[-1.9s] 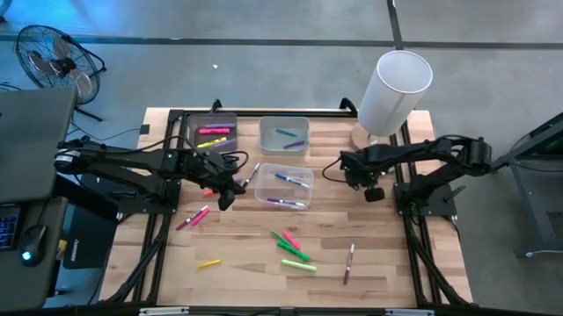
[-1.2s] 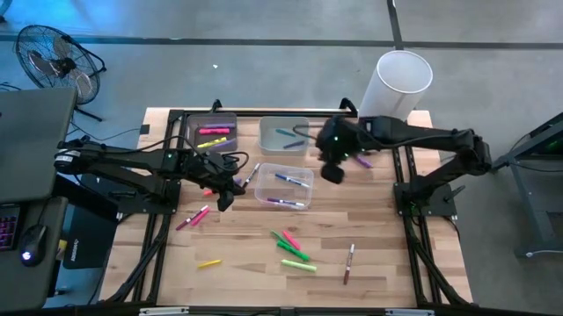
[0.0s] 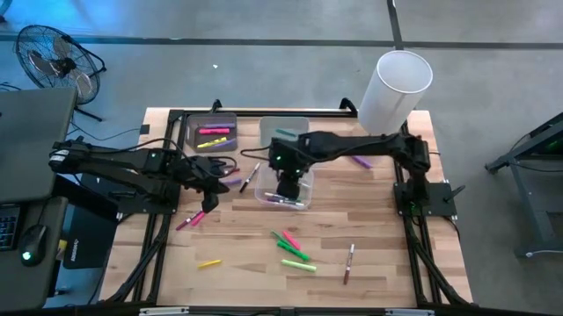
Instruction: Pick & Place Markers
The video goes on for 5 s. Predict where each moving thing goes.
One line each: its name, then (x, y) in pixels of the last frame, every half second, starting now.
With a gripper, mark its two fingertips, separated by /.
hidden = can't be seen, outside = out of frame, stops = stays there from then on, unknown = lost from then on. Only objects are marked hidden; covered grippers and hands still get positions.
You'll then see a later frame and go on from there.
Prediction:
purple highlighter: (226, 183) (226, 183) (226, 183) (226, 183) (226, 183) (225, 180) (225, 162) (220, 139) (219, 133) hidden hidden
robot's left gripper: (229, 189)/(229, 190) (233, 173)/(236, 180) (231, 177)/(235, 183) (227, 180)/(230, 185) (227, 180)/(229, 185) (226, 181)/(227, 183) (231, 163)/(232, 167) (217, 124)/(218, 127) (218, 131)/(221, 136) (221, 137)/(226, 142) (227, 157)/(228, 160)
robot's right gripper: (282, 182)/(283, 178) (308, 191)/(308, 191) (326, 202)/(326, 201) (327, 201)/(327, 201) (326, 200)/(326, 200) (326, 197)/(326, 197) (326, 193)/(326, 193) stops

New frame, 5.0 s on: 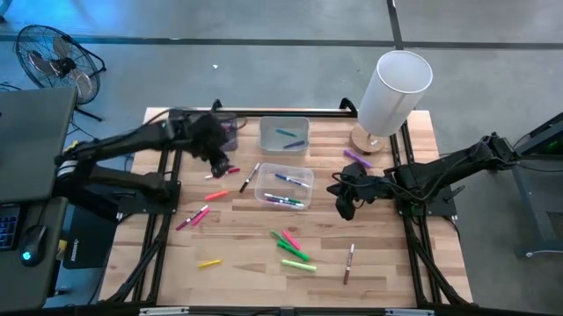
purple highlighter: (357, 159) (357, 159) (357, 159) (357, 159) (357, 159) (356, 159) (342, 161) (324, 162) (319, 160) (313, 158) (310, 156)
robot's left gripper: (227, 157)/(228, 160) (231, 178)/(231, 178) (232, 179)/(232, 179) (232, 181)/(232, 181) (232, 181)/(232, 181) (232, 182)/(232, 182) (238, 180)/(240, 183) (273, 160)/(275, 170) (293, 151)/(293, 164) (307, 149)/(307, 161) (315, 154)/(316, 165)
robot's right gripper: (327, 190)/(327, 190) (348, 186)/(349, 186) (365, 171)/(368, 167) (366, 167)/(370, 163) (362, 164)/(366, 159) (361, 169)/(364, 166) (355, 181)/(357, 179) (317, 169)/(319, 167) (306, 162)/(307, 160) stops

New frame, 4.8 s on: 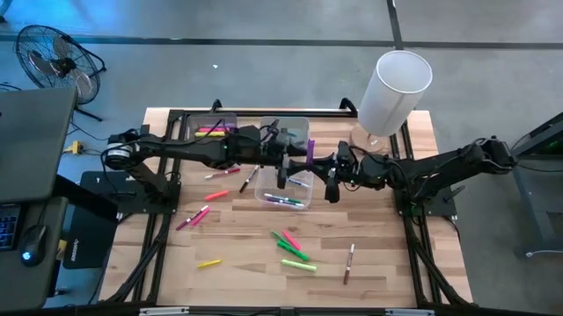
purple highlighter: (310, 156) (310, 156) (310, 156) (300, 153) (252, 142) (219, 140) (214, 142) stops
robot's left gripper: (313, 154)/(313, 165) (315, 155)/(316, 163) (315, 159)/(315, 162) (312, 162)/(312, 165) (251, 144)/(252, 147) (210, 135)/(212, 139) (210, 134)/(214, 140) (228, 168)/(228, 169) (229, 214)/(229, 214) (229, 218)/(229, 218) (213, 218)/(213, 218)
robot's right gripper: (306, 165)/(307, 162) (306, 165)/(307, 163) (306, 166)/(307, 163) (306, 172)/(308, 164) (306, 177)/(310, 169) (307, 172)/(311, 164) (307, 173)/(311, 165) (312, 180)/(315, 177) (320, 222)/(320, 222) (301, 252)/(301, 252) (331, 257)/(331, 257)

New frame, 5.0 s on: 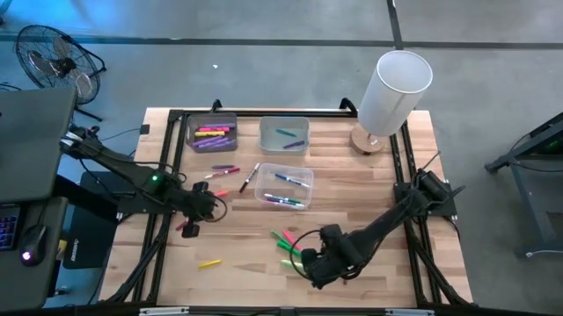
white marker with brown cap: (348, 264) (348, 264) (348, 264) hidden hidden hidden (287, 183) hidden hidden hidden (286, 186)
robot's left gripper: (213, 218)/(213, 218) (214, 218)/(214, 218) (214, 218)/(214, 218) (217, 217)/(217, 217) (223, 205)/(223, 213) (224, 203)/(225, 212) (221, 204)/(222, 213) (203, 197)/(204, 206) (195, 199)/(197, 208) (199, 206)/(201, 215) (199, 209)/(201, 216)
robot's right gripper: (331, 257)/(331, 257) (347, 264)/(352, 264) (348, 267)/(353, 266) (333, 252)/(335, 251) (288, 186)/(289, 185) (280, 167)/(280, 166) (286, 184)/(287, 181) (299, 192)/(302, 187) (307, 221)/(311, 218) (324, 251)/(327, 247) (334, 256)/(337, 252)

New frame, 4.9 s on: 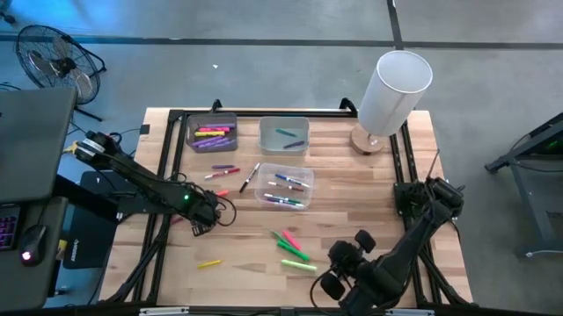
white marker with magenta cap: (187, 215) (187, 219) (194, 220) hidden hidden (217, 183) hidden (217, 183) stops
short orange marker: (216, 195) (216, 195) (216, 195) hidden hidden (221, 182) hidden (221, 182) stops
robot's left gripper: (199, 208)/(201, 216) (199, 212)/(200, 213) (202, 214)/(202, 214) (233, 185)/(233, 185) (273, 168)/(273, 168) (275, 171)/(275, 171) (234, 196)/(234, 196) (199, 214)/(200, 215) (191, 218)/(190, 227) (200, 221)/(194, 230) (206, 225)/(201, 234)
robot's right gripper: (331, 254)/(334, 249) (341, 265)/(344, 261) (342, 250)/(344, 247) (334, 237)/(336, 234) (330, 228)/(332, 225) (328, 227)/(331, 225) (330, 233)/(332, 230) (329, 234)/(331, 231) (327, 231)/(329, 229) (324, 227)/(326, 225) (324, 227)/(326, 224)

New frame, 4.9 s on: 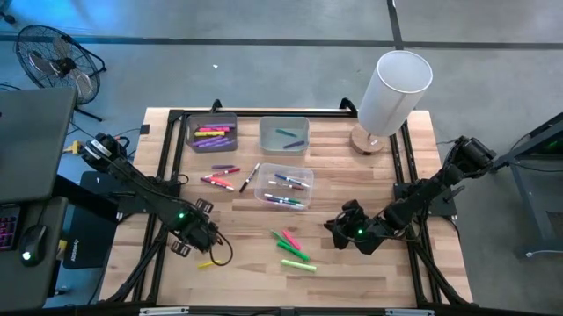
short pink marker: hidden hidden hidden hidden hidden hidden (273, 136) (281, 128) (285, 144) stops
robot's left gripper: (202, 225)/(197, 235) (202, 222)/(198, 231) (201, 223)/(198, 228) (203, 228)/(202, 229) (233, 234)/(233, 236) (264, 192)/(264, 194) (278, 132)/(279, 133) (284, 123)/(285, 126) (279, 123)/(281, 127) (291, 162)/(291, 163) (276, 195)/(276, 195)
robot's right gripper: (324, 226)/(326, 224) (324, 229)/(327, 227) (325, 231)/(327, 228) (325, 231)/(327, 229) (328, 240)/(330, 237) (323, 223)/(323, 223) (319, 196)/(319, 196) (321, 184)/(321, 184) (321, 185)/(321, 185) (321, 194)/(321, 194) (318, 202)/(318, 202)

